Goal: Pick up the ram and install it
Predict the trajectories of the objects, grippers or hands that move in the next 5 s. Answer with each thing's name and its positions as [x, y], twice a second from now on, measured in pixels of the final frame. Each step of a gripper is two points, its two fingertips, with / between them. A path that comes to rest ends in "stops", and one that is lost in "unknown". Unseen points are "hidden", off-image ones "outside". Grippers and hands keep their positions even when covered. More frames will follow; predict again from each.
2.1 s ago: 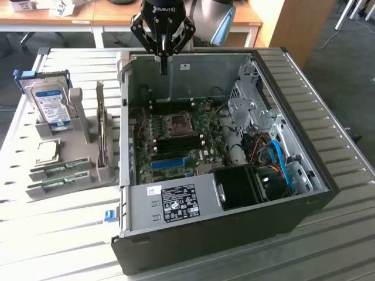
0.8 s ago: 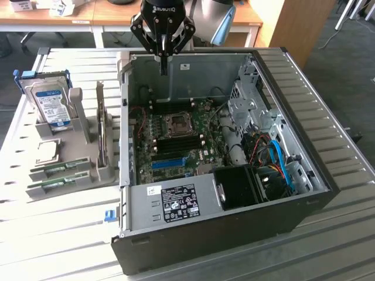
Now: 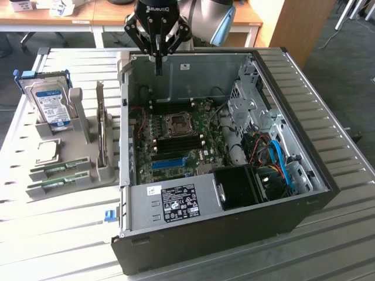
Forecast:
black two-finger gripper: [157, 75]/[161, 75] [153, 75]/[157, 75] [149, 75]/[153, 75] [146, 75]/[150, 75] [144, 76]/[147, 76] [141, 76]/[145, 76] [138, 76]/[142, 76] [133, 76]/[137, 76] [128, 76]/[132, 76] [122, 77]/[127, 77] [117, 77]/[121, 77]

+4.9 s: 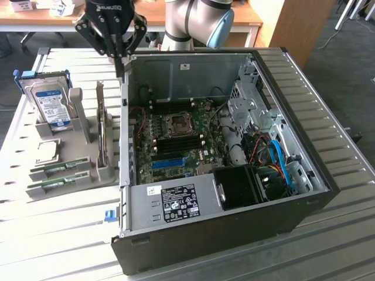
black two-finger gripper: [118, 77]/[122, 77] [113, 77]/[117, 77] [106, 77]/[110, 77] [100, 77]/[104, 77] [94, 78]/[98, 78] [88, 78]/[92, 78] [83, 78]/[87, 78] [76, 79]/[80, 79] [69, 80]/[73, 79] [65, 80]/[69, 79] [60, 80]/[65, 80]

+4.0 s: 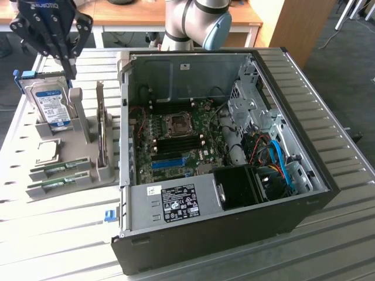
black two-finger gripper: [69, 80]/[73, 79] [65, 80]/[69, 79] [60, 80]/[65, 80] [56, 81]/[60, 80] [52, 81]/[56, 81] [46, 82]/[51, 81] [40, 82]/[45, 82] [34, 83]/[39, 82] [30, 83]/[34, 83] stops

